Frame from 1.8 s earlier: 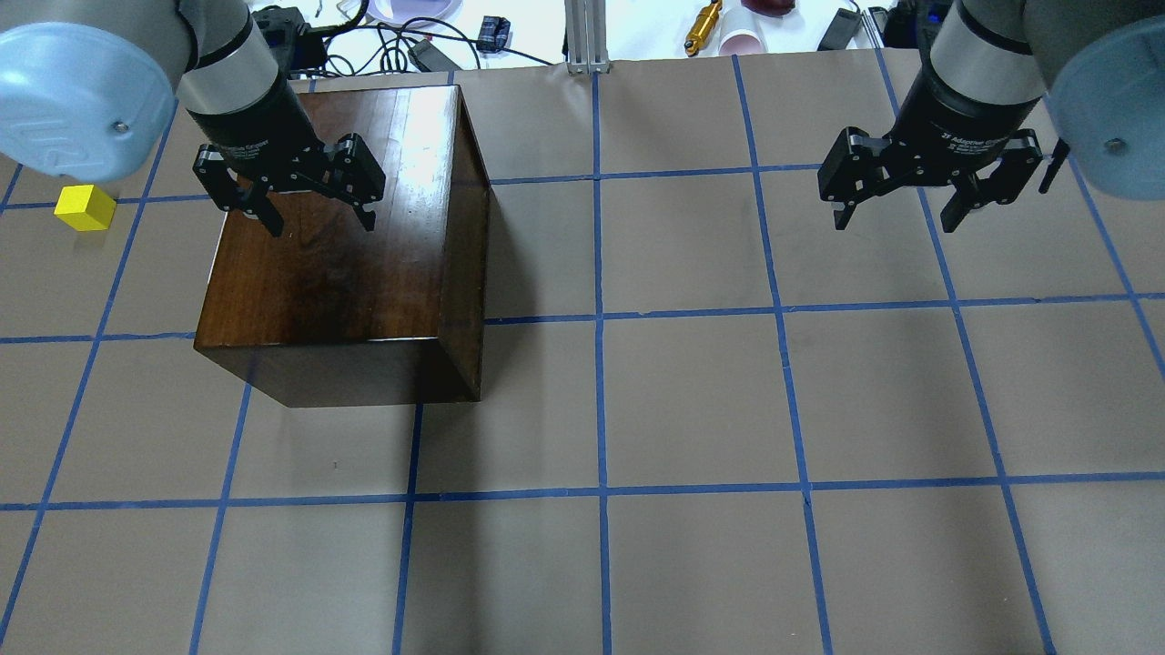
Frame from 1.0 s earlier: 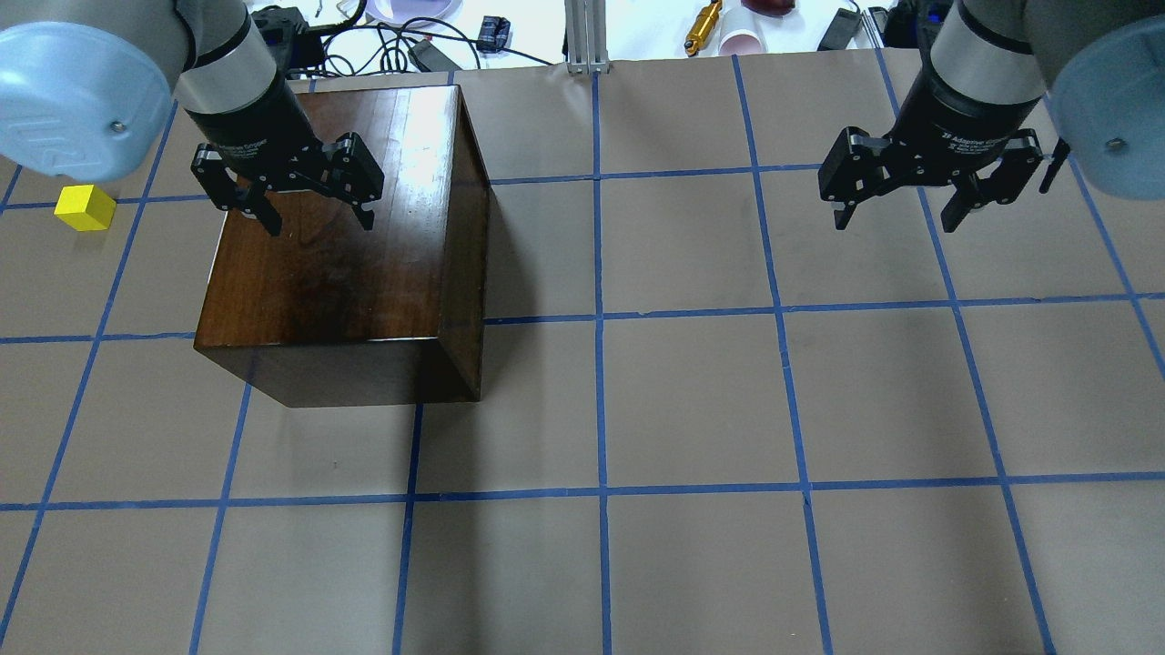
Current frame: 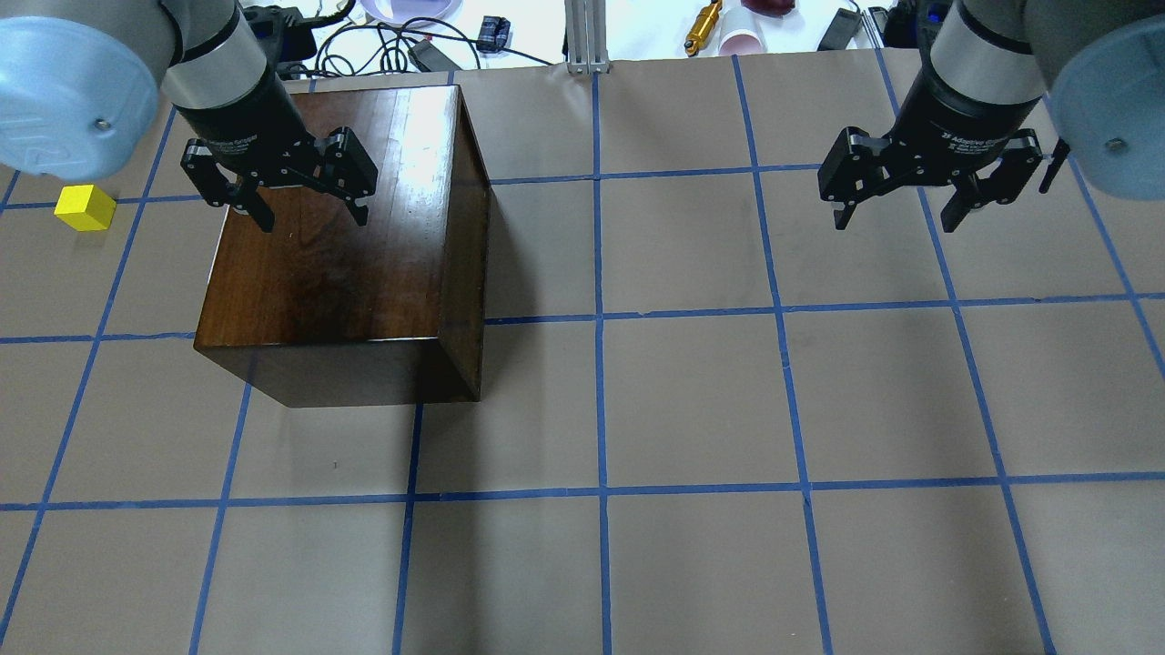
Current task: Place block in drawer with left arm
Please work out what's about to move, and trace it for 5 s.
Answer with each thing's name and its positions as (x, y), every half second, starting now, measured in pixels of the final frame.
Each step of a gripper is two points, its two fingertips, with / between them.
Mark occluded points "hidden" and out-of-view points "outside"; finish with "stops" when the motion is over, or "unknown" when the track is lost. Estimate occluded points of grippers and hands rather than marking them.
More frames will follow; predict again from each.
robot's left gripper: (275, 227)/(362, 221) (275, 227)/(362, 221) (273, 232)/(361, 226) (251, 227)/(337, 218) (198, 216)/(283, 203) (125, 203)/(202, 189) (96, 211)/(163, 203) (121, 216)/(178, 213) (141, 233)/(190, 227) (162, 242)/(210, 230) (172, 249)/(220, 236)

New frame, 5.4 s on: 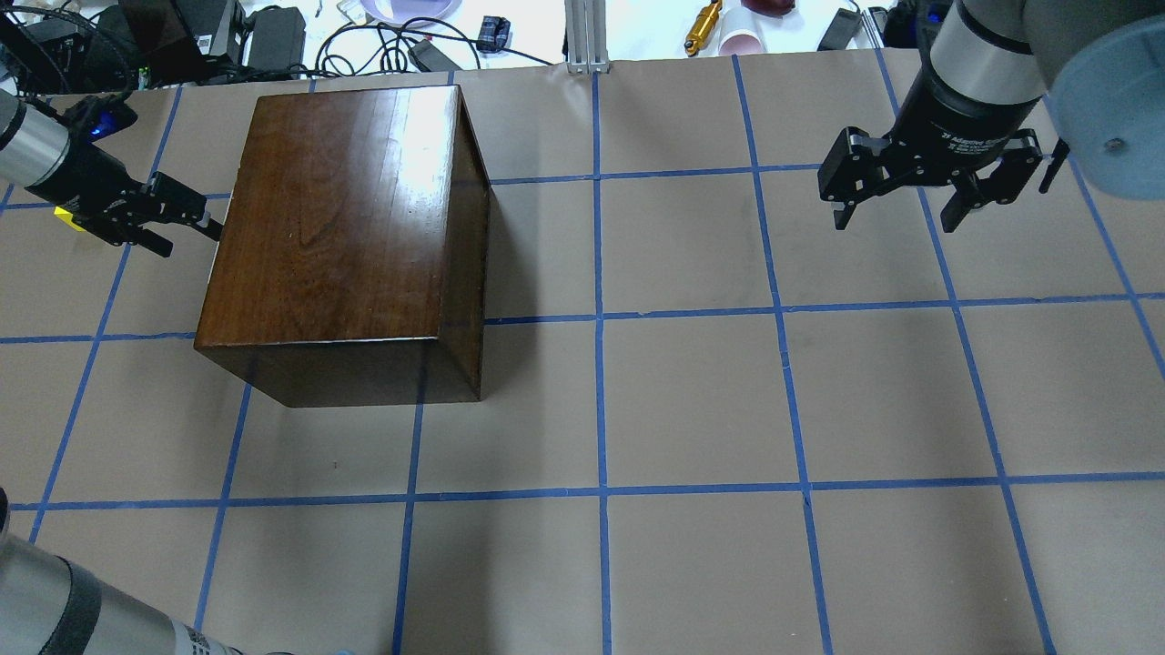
robot's left gripper: (174, 252)/(222, 237) (185, 250)/(233, 235) (186, 253)/(235, 239) (188, 258)/(236, 245) (183, 257)/(232, 245) (177, 258)/(227, 248) (173, 257)/(224, 249) (169, 257)/(219, 250) (165, 258)/(215, 251) (162, 259)/(211, 254) (157, 261)/(205, 256)

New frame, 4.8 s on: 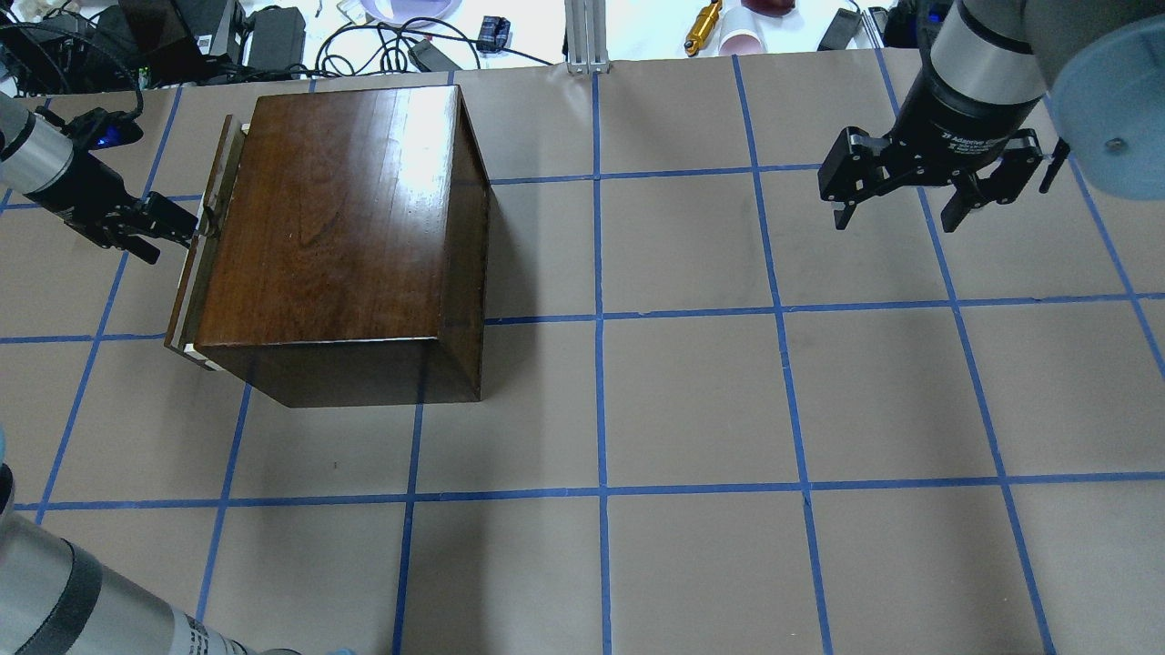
wooden drawer with metal handle: (215, 238) (210, 240) (206, 240) (203, 241) (199, 243) (195, 244) (190, 244) (186, 244) (183, 244) stops
robot's left gripper: (159, 260)/(208, 255) (151, 261)/(199, 256) (142, 255)/(189, 250) (141, 258)/(187, 253) (130, 261)/(175, 256) (124, 257)/(169, 252) (117, 249)/(162, 247) (109, 245)/(154, 243) (99, 246)/(143, 245) (88, 241)/(133, 242) (77, 235)/(123, 236)

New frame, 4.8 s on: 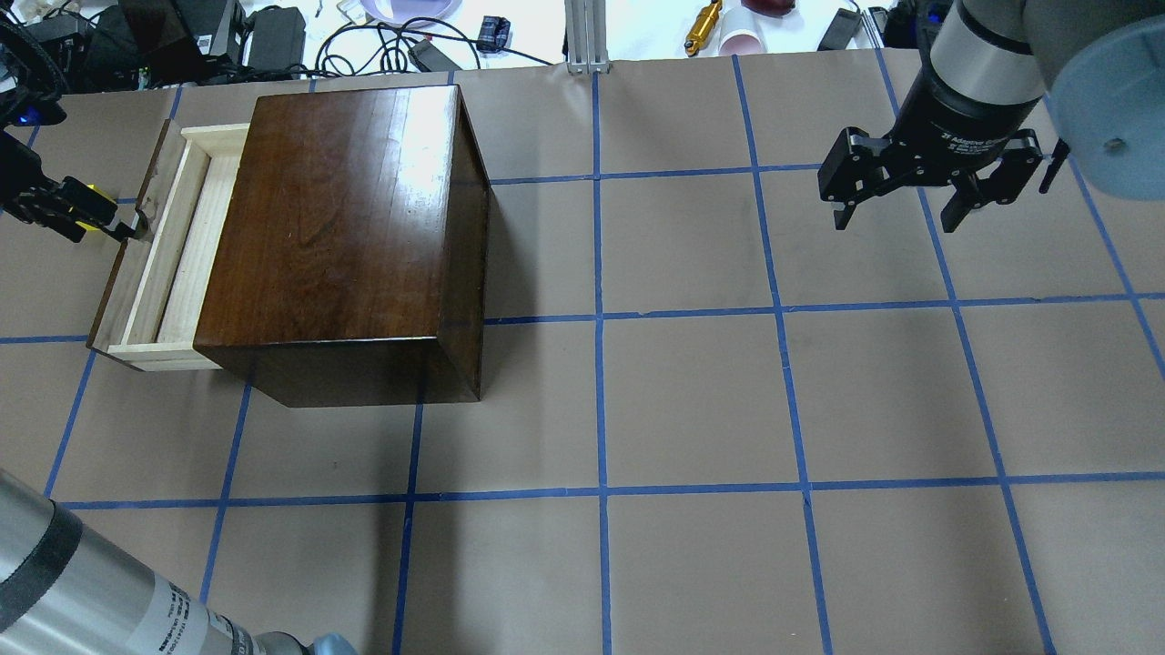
yellow block: (86, 207) (86, 207) (86, 207) (86, 207) (86, 207) (86, 207) (89, 206) (88, 195) (39, 160) (57, 139) (111, 139)
robot's left gripper: (83, 238)/(128, 239) (32, 213)/(84, 217) outside/(44, 196) outside/(55, 204) (26, 204)/(81, 205) (46, 209)/(99, 207) (67, 208)/(107, 205) (72, 191)/(101, 189) (16, 158)/(49, 156) (9, 127)/(46, 123) (98, 143)/(133, 138)

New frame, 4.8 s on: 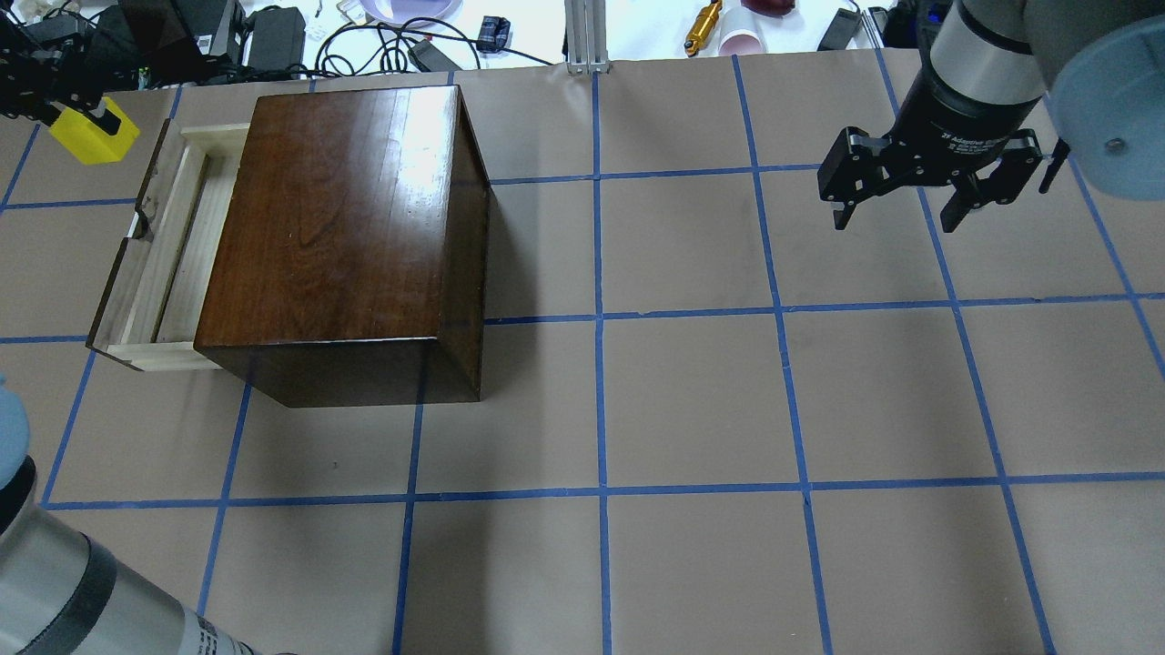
yellow block: (95, 131) (146, 157) (185, 181) (194, 203) (201, 219) stops
robot's left gripper: (74, 131)/(110, 126) (140, 161)/(175, 154) (175, 188)/(209, 182) (186, 207)/(219, 201) (192, 221)/(229, 215) (167, 215)/(225, 204) (137, 166)/(205, 157) (192, 150)/(272, 140) (262, 177)/(345, 168) (295, 208)/(380, 201) (296, 218)/(382, 212)

